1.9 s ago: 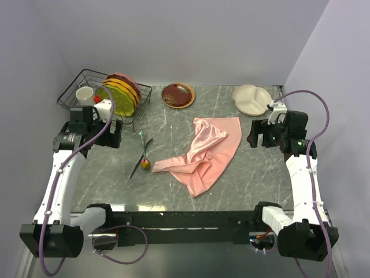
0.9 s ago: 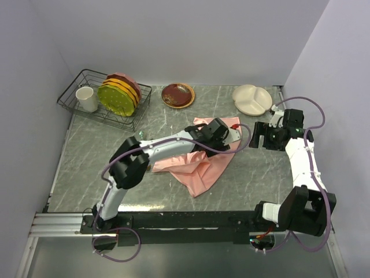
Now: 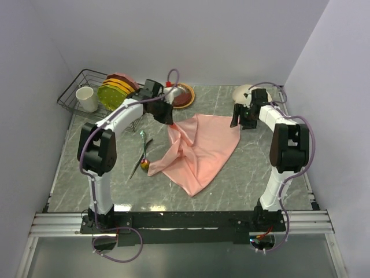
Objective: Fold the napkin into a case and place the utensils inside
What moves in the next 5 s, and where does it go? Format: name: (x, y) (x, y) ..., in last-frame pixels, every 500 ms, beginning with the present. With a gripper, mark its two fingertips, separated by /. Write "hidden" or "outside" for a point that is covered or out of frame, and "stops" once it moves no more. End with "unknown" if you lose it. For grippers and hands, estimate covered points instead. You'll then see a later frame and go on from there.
pink satin napkin: (198, 149) (197, 149) (193, 149) (197, 154) (200, 156) (201, 155) (201, 155) (202, 155) (202, 155) (203, 153) (207, 114)
robot's left gripper: (173, 124)/(173, 124) (168, 127)/(169, 127) (161, 123)/(161, 123) (171, 144)/(171, 144) (157, 110)/(162, 109) (170, 121)/(180, 130) (187, 129)/(196, 138) (193, 129)/(201, 137) (181, 130)/(187, 136) (173, 126)/(173, 126) (159, 83)/(159, 83)
robot's right gripper: (231, 126)/(243, 128) (232, 120)/(241, 121) (229, 121)/(229, 121) (258, 123)/(258, 123) (253, 125)/(253, 125) (246, 126)/(246, 126) (247, 127)/(247, 127) (249, 127)/(249, 127) (253, 128)/(253, 128) (254, 127)/(254, 127) (271, 88)/(271, 88)

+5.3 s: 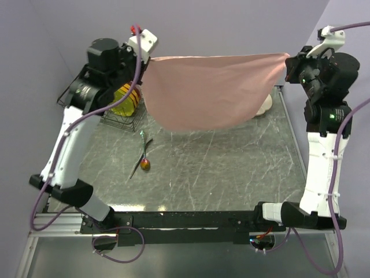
pink satin napkin: (209, 90) (219, 105) (213, 141) (209, 143) (208, 144) (209, 152) (209, 157) stops
robot's left gripper: (148, 62)/(148, 62) (134, 85)/(134, 85) (152, 87)/(152, 87) (165, 104)/(165, 104) (167, 107)/(167, 107) (164, 141)/(164, 141) (163, 159)/(163, 159) (157, 158)/(160, 165) (165, 153)/(169, 161) stops
robot's right gripper: (288, 59)/(288, 59) (304, 81)/(304, 81) (294, 89)/(294, 89) (264, 101)/(264, 101) (258, 100)/(258, 100) (258, 128)/(258, 128) (257, 145)/(257, 145) (252, 156)/(262, 151) (248, 144)/(260, 139) (249, 148)/(256, 145) (251, 147)/(255, 145)

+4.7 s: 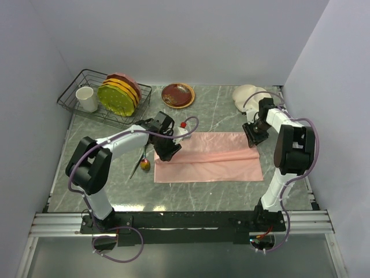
robot's left gripper: (166, 153)/(170, 160) (165, 153)/(169, 160) (165, 152)/(168, 159) (162, 156)/(165, 162) (158, 165)/(159, 168) (156, 169)/(158, 174) (152, 169)/(154, 176) (157, 168)/(160, 177) (160, 173)/(161, 175) stops
robot's right gripper: (250, 147)/(255, 144) (251, 148)/(255, 146) (253, 147)/(253, 147) (256, 158)/(256, 158) (258, 166)/(258, 166) (259, 167)/(259, 167) (257, 171)/(259, 170) (256, 168)/(258, 166) (256, 173)/(260, 170) (254, 174)/(260, 167) (255, 179)/(258, 173)

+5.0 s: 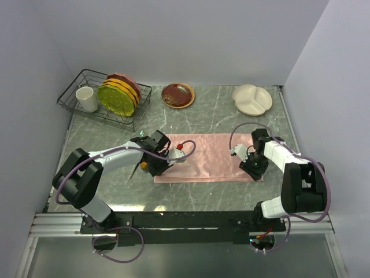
robot's left gripper: (160, 174)/(160, 175) (160, 176)/(160, 176) (159, 176)/(159, 176) (155, 143)/(163, 153) (151, 145)/(154, 147) (160, 154)/(162, 155) (162, 150)/(166, 153) (164, 87)/(179, 100) (191, 126)/(199, 123) (196, 136)/(202, 129) (186, 137)/(191, 130)
robot's right gripper: (255, 180)/(258, 174) (256, 175)/(256, 175) (255, 177)/(256, 176) (242, 154)/(251, 144) (236, 150)/(243, 146) (240, 162)/(244, 159) (239, 166)/(245, 163) (234, 98)/(251, 92) (209, 124)/(217, 131) (204, 125)/(210, 134) (206, 127)/(212, 136)

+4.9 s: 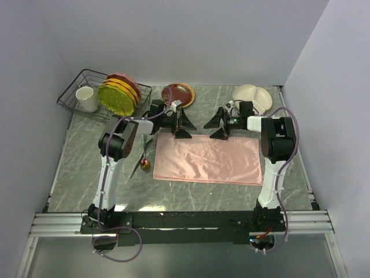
robot's left gripper: (191, 137)/(196, 130) (177, 136)/(181, 130) (176, 137)/(181, 132) (175, 138)/(180, 132) (175, 138)/(180, 132) (177, 133)/(185, 130) (158, 135)/(169, 136) (150, 151)/(161, 152) (157, 152)/(163, 153) (159, 151)/(159, 151) (173, 143)/(173, 143)
robot's right gripper: (204, 128)/(210, 136) (207, 128)/(213, 137) (223, 129)/(229, 139) (238, 131)/(243, 141) (247, 131)/(253, 142) (256, 130)/(263, 137) (260, 149)/(267, 154) (259, 156)/(267, 160) (256, 158)/(264, 162) stops

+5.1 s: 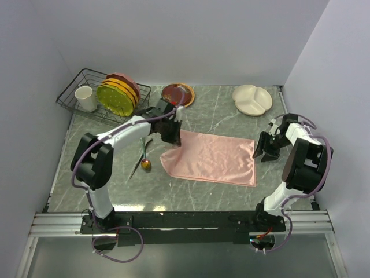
pink satin napkin: (211, 158) (220, 160) (227, 160) (226, 160) (225, 160) (225, 160) (226, 160) (228, 160) stops
robot's left gripper: (180, 145)/(180, 145) (216, 159)/(216, 159) (231, 159)/(236, 158) (209, 139)/(217, 137) (192, 139)/(200, 138) (191, 139)/(199, 137) (190, 138)/(199, 137) (189, 138)/(198, 136) (189, 140)/(197, 138) stops
robot's right gripper: (253, 157)/(261, 160) (245, 150)/(255, 157) (248, 153)/(254, 157) (241, 152)/(246, 156) (240, 157)/(244, 159) (239, 159)/(243, 161) (240, 160)/(240, 160) (244, 157)/(244, 157) (251, 159)/(251, 159) (253, 159)/(254, 159) (253, 157)/(260, 159)

